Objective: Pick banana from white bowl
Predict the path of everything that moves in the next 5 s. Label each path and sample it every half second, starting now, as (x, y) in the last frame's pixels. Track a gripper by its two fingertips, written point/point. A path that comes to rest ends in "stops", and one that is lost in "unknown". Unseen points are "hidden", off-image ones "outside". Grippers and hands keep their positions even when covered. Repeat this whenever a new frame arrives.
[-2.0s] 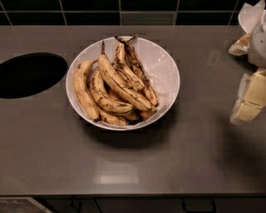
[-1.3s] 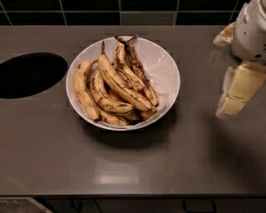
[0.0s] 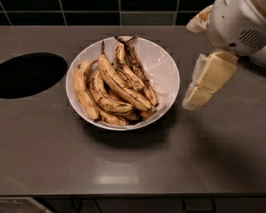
robot gripper: (188, 106)/(188, 27) (164, 98)/(167, 22) (147, 93)/(151, 25) (137, 92)/(143, 33) (133, 91)/(142, 38) (127, 86)/(138, 36) (118, 81)/(131, 33) (106, 80)/(134, 36) (92, 82)/(138, 41) (92, 84)/(137, 43) (87, 87)/(134, 48)

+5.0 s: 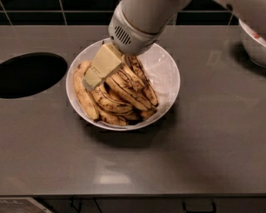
robot gripper: (87, 87)/(134, 48) (87, 92)/(134, 52) (88, 97)/(135, 57) (88, 100)/(135, 60) (90, 100)/(134, 63) (93, 99)/(133, 66) (101, 95)/(129, 71) (102, 94)/(129, 72) (109, 89)/(127, 74) (115, 85)/(125, 76) (115, 86)/(126, 76)

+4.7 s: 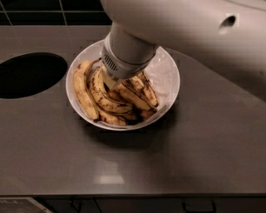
robot gripper: (115, 85)/(125, 76) (114, 86)/(126, 76) (104, 92)/(131, 72) (92, 97)/(135, 66) (93, 99)/(135, 67) (101, 95)/(132, 71) (110, 91)/(129, 75) (116, 89)/(127, 78) (117, 89)/(127, 78) (118, 88)/(128, 77) (121, 86)/(131, 76)

